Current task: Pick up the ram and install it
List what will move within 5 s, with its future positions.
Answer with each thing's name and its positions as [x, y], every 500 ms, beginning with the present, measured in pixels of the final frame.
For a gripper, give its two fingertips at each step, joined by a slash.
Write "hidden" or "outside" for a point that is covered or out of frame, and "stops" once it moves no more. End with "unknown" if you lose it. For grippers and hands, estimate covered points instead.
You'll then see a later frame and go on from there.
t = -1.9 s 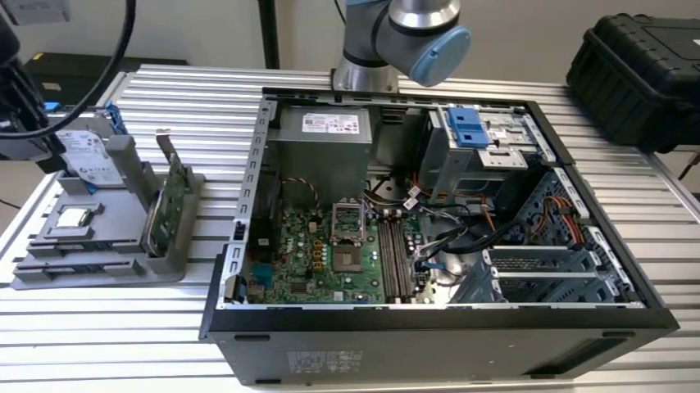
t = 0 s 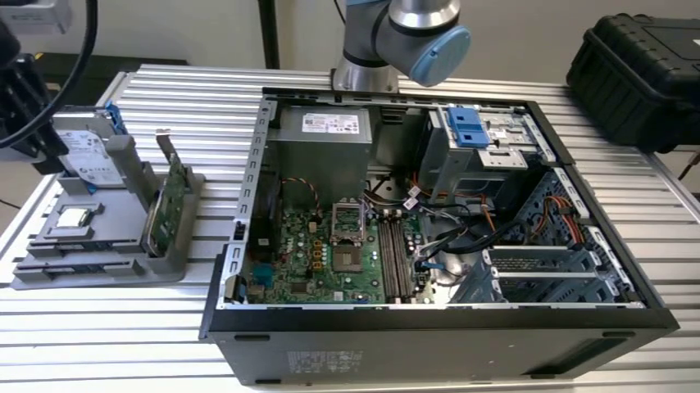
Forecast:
gripper: [37, 181]/[54, 128] [34, 182]/[57, 128] [32, 183]/[59, 129] [29, 183]/[61, 129] [28, 183]/[62, 129] [29, 183]/[62, 129] [30, 185]/[63, 131] [31, 189]/[65, 135] [32, 192]/[66, 138] [33, 194]/[67, 141] [35, 197]/[68, 143]

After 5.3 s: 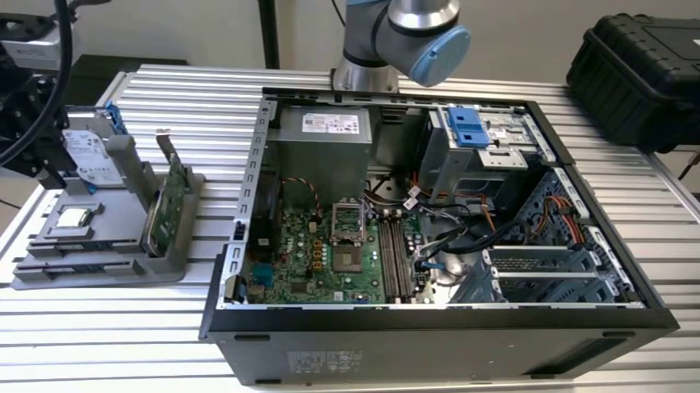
gripper: [35, 198]/[68, 144] [35, 198]/[69, 144] [37, 199]/[70, 146] [38, 201]/[71, 148] [39, 203]/[72, 150] [41, 206]/[73, 152] [42, 208]/[74, 154] [43, 209]/[75, 156] [43, 211]/[75, 158] [43, 215]/[74, 161] [42, 220]/[74, 165]

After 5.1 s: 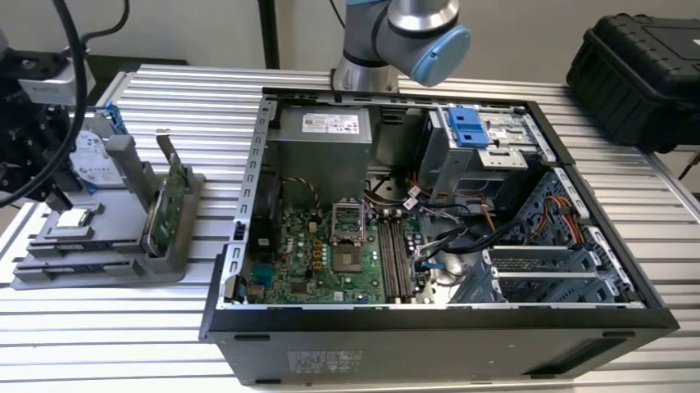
gripper: [42, 221]/[74, 166] [43, 225]/[74, 171] [43, 229]/[75, 174] [44, 233]/[75, 177] [45, 235]/[76, 180] [46, 237]/[76, 182] [47, 239]/[77, 183] [48, 240]/[78, 185] [48, 241]/[79, 186] [49, 245]/[79, 189] [49, 249]/[79, 193]

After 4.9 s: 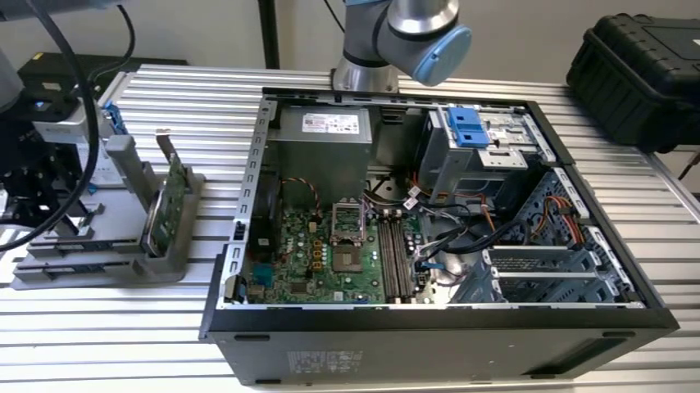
gripper: [49, 248]/[79, 192] [50, 252]/[79, 195] [50, 255]/[79, 199] [51, 258]/[80, 201] [51, 260]/[81, 203] [52, 261]/[81, 204] [52, 261]/[82, 204] [53, 261]/[82, 205] [53, 266]/[82, 208] [53, 272]/[82, 214] [52, 279]/[81, 220]

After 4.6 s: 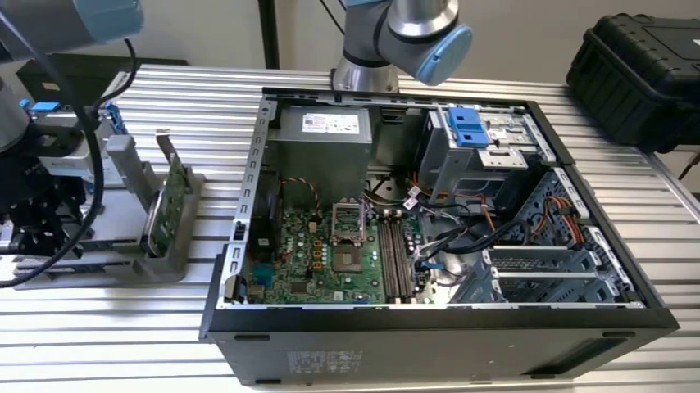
gripper: [53, 273]/[82, 215] [52, 280]/[81, 221] [52, 284]/[81, 224] [53, 285]/[82, 226] [53, 285]/[82, 226] [54, 286]/[82, 227] [55, 286]/[82, 227] [57, 287]/[83, 229] [60, 289]/[85, 231] [62, 291]/[86, 233] [64, 293]/[88, 235]

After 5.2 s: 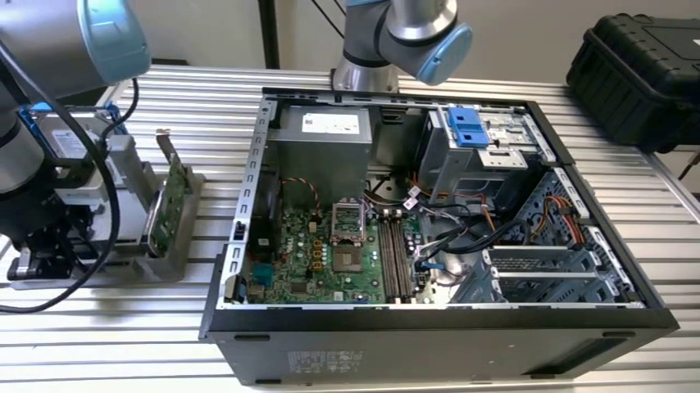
gripper: [65, 294]/[88, 236] [66, 295]/[89, 237] [66, 296]/[90, 238] [67, 296]/[90, 238] [83, 270]/[83, 270] stops

